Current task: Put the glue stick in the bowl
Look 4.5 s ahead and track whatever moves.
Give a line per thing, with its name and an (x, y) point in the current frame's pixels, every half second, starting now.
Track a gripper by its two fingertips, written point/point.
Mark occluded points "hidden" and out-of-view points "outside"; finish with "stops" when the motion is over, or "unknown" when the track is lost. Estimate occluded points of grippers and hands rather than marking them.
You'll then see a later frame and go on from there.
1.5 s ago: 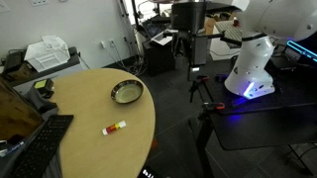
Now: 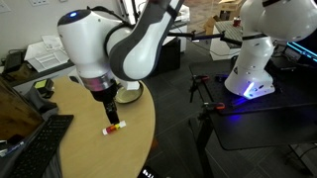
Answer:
red and yellow glue stick with white ends: (114, 128) (114, 128) (114, 128) (114, 128) (113, 128) (110, 127) (104, 112) (116, 96) (123, 89) (127, 92)
gripper: (111, 105)/(116, 122) (108, 115)/(111, 130) (110, 116)/(113, 131) (111, 119)/(113, 132) (112, 124)/(113, 130) (109, 126)/(110, 130) (100, 112)/(103, 116) (113, 97)/(116, 100) (121, 88)/(124, 91) (119, 88)/(127, 92)

